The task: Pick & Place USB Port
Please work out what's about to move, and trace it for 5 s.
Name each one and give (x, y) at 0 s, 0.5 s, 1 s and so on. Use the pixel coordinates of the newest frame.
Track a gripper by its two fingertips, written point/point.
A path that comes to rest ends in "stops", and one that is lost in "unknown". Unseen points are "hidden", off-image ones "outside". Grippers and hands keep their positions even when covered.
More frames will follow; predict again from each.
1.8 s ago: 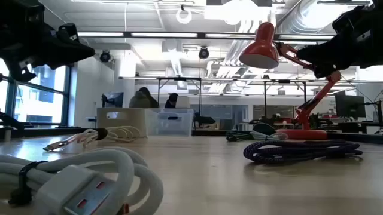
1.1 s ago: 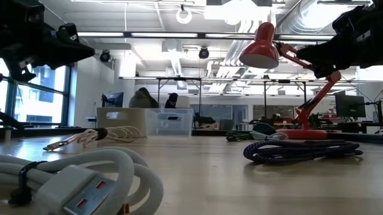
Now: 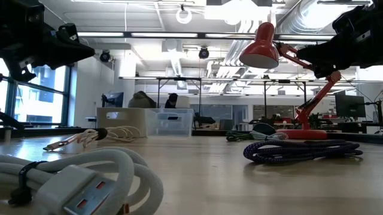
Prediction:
robot's left gripper: (91, 54)/(91, 54) (91, 54)/(91, 54) (92, 52)/(92, 52) (96, 56)/(95, 56) (99, 56)/(95, 59) (99, 57)/(93, 57) (97, 71)/(89, 71) (87, 87)/(73, 89) (98, 83)/(81, 87) (88, 104)/(69, 106) (95, 94)/(75, 99)
robot's right gripper: (298, 54)/(297, 54) (298, 54)/(297, 54) (298, 53)/(297, 53) (295, 57)/(294, 59) (301, 38)/(294, 44) (279, 19)/(273, 25) (257, 34)/(251, 37) (246, 37)/(240, 38) (244, 33)/(238, 35) (240, 25)/(235, 28) (238, 16)/(232, 20)

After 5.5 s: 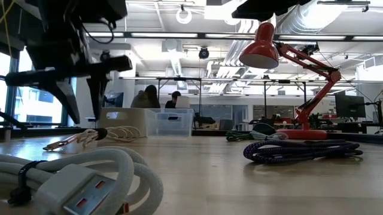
cream cable with black strap: (96, 137) (96, 137) (96, 137) (96, 138) (99, 139) (112, 135) (125, 123) (125, 95) (126, 66) (130, 65) (134, 92)
robot's left gripper: (97, 119)/(79, 122) (104, 127)/(89, 129) (110, 124)/(94, 127) (113, 125)/(97, 129) (117, 133)/(102, 136) (116, 138)/(116, 138) (120, 114)/(120, 114) (121, 50)/(121, 50) (115, 41)/(115, 41) (118, 69)/(118, 69) (126, 100)/(126, 100)
robot's right gripper: (235, 10)/(230, 15) (235, 9)/(230, 14) (235, 9)/(230, 14) (235, 9)/(230, 14) (235, 8)/(230, 14) (234, 9)/(230, 15) (235, 10)/(230, 16) (238, 16)/(233, 21) (239, 18)/(234, 24) (243, 23)/(237, 28) (252, 17)/(242, 25)

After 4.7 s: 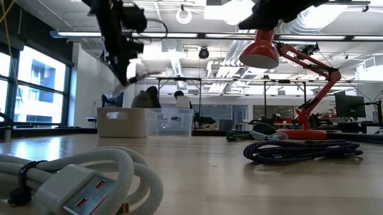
cream cable with black strap: (133, 82) (135, 99) (133, 104) hidden hidden hidden hidden hidden hidden hidden hidden
robot's left gripper: (123, 86)/(123, 86) (127, 101)/(127, 101) (126, 106)/(126, 106) (121, 108)/(121, 108) (121, 110)/(121, 110) (121, 107)/(123, 107) (158, 64)/(159, 63) (139, 74)/(137, 74) (137, 91)/(134, 90) (154, 78)/(151, 77) (165, 64)/(160, 63)
robot's right gripper: (246, 20)/(238, 26) (258, 16)/(246, 26) outside/(258, 13) outside/(278, 2) outside/(288, 13) (324, 21)/(294, 31) (305, 30)/(280, 33) (318, 68)/(305, 68) outside outside outside

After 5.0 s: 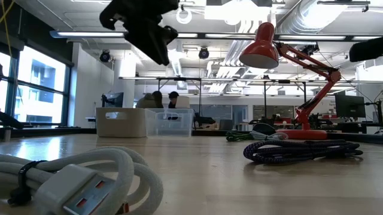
gray coiled cable: hidden hidden hidden hidden hidden (242, 19) (189, 8) (166, 45) (168, 76) (169, 108) (169, 128)
robot's left gripper: (165, 64)/(160, 63) (171, 53)/(166, 52) (172, 49)/(168, 49) (172, 52)/(168, 52) (162, 59)/(157, 61) (135, 23)/(131, 24) (110, 3)/(107, 4) (97, 13)/(93, 14) (93, 11)/(88, 12) (92, 14)/(87, 15) (89, 20)/(84, 21)
robot's right gripper: outside outside outside outside (309, 62)/(307, 62) (235, 21)/(235, 20) outside (163, 41)/(163, 42) (168, 73)/(169, 73) (164, 86)/(166, 86) (158, 81)/(166, 84)

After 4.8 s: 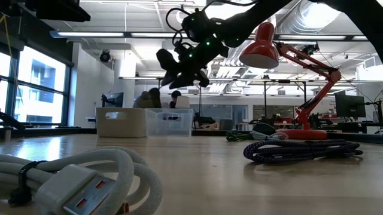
white cable with orange accents: (269, 137) (269, 137) (269, 137) (269, 137) (269, 137) (269, 137) (269, 137) (269, 137) (269, 137) (280, 137) (301, 138)
robot's left gripper: (89, 19)/(84, 20) (86, 25)/(81, 27) (87, 26)/(81, 27) (89, 25)/(84, 26) (89, 27)/(85, 28) (94, 32)/(90, 34) (103, 38)/(99, 40) stops
robot's right gripper: (162, 84)/(169, 87) (150, 26)/(153, 38) (207, 27)/(210, 33) (227, 72)/(231, 72) (242, 101)/(238, 96) (243, 108)/(238, 104) (242, 114)/(237, 111) (242, 134)/(236, 130) (236, 136)/(232, 132) (236, 137)/(234, 135) (231, 136)/(231, 136)

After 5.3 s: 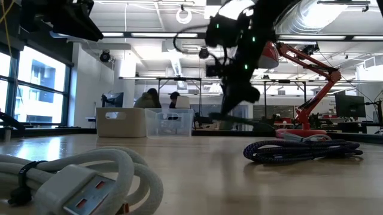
green bundled cable: (241, 121) (216, 77) (197, 48) (182, 28) (171, 14) (168, 11) (165, 17) (161, 23) (158, 29) (142, 27) (108, 17)
robot's left gripper: (102, 37)/(98, 39) (116, 31)/(112, 33) (123, 31)/(117, 34) (133, 18)/(124, 21) (153, 23)/(142, 26) (163, 21)/(154, 24) (164, 19)/(155, 23) (164, 22)/(156, 26) (162, 33)/(162, 33) (148, 37)/(148, 38) (115, 28)/(115, 28)
robot's right gripper: (222, 114)/(222, 114) (197, 59)/(197, 59) (189, 38)/(189, 38) outside outside outside outside outside outside outside outside

